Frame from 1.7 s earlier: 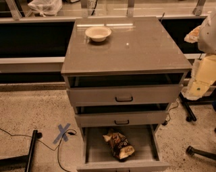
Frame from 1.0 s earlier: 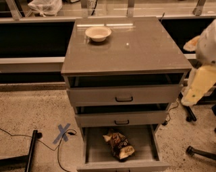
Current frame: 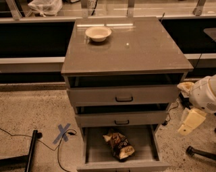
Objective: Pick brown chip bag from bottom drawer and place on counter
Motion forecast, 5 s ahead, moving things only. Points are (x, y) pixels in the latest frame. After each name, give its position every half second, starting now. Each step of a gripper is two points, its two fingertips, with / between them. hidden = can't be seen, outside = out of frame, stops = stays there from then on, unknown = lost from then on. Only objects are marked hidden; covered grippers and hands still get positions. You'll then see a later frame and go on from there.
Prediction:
white gripper with cream fingers: (180, 133)/(178, 86) (173, 136)/(175, 94) (165, 140)/(173, 102) (156, 145)/(170, 112) (152, 150)/(168, 120) (148, 152)/(163, 123) (139, 153)/(155, 126) (131, 155)/(146, 130) (125, 157)/(139, 133) (123, 157)/(137, 135) (121, 156)/(134, 137)

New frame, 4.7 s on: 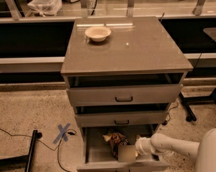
brown chip bag: (119, 144) (118, 145) (117, 145) (114, 146) (111, 145) (113, 143) (122, 143) (124, 149) (126, 150) (130, 141) (141, 129)
white gripper with cream fingers: (123, 157)/(137, 136) (120, 156)/(132, 138) (118, 156)/(128, 140) (115, 155)/(123, 142) (117, 151)/(121, 143) (122, 146)/(124, 142) (133, 146)/(134, 143) (138, 148)/(140, 144) (143, 146)/(144, 141) (149, 134)/(149, 128) (162, 120)/(162, 114)

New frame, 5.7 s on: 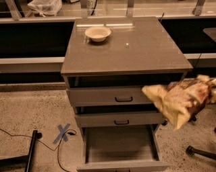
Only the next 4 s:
brown chip bag: (181, 99) (185, 94) (182, 86) (172, 64) (164, 45) (160, 40) (147, 38) (147, 40) (149, 47)
white gripper with cream fingers: (209, 93)/(208, 85) (214, 89)/(214, 82) (212, 83)/(212, 77) (197, 56)/(197, 50) (185, 38)/(187, 31) (176, 35)/(178, 29) (162, 34)/(165, 29) (159, 35)/(164, 28) (154, 41)/(164, 25)

